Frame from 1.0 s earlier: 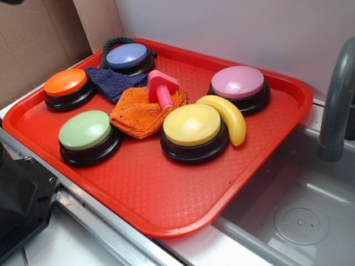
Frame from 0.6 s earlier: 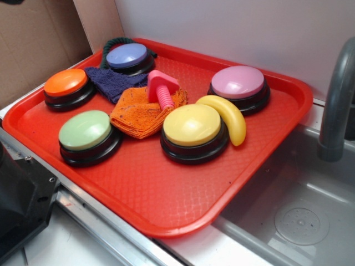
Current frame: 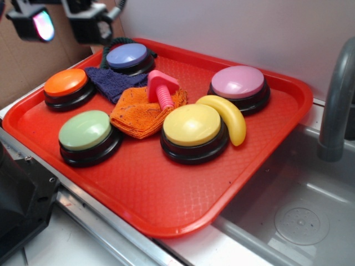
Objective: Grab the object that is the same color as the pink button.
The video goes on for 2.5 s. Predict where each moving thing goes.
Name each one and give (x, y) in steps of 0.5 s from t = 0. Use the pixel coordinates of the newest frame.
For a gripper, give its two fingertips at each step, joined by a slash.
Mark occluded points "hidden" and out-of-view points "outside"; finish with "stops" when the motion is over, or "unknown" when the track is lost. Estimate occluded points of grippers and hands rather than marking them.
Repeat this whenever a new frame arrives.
pink plastic toy bolt: (163, 89) (163, 89) (163, 89) (161, 87) (142, 64) (102, 31)
robot's right gripper: (47, 43)/(93, 44) (110, 80)/(156, 71) (142, 106)/(184, 98) (155, 104)/(179, 98) (146, 80)/(168, 74) (104, 47)/(127, 47)

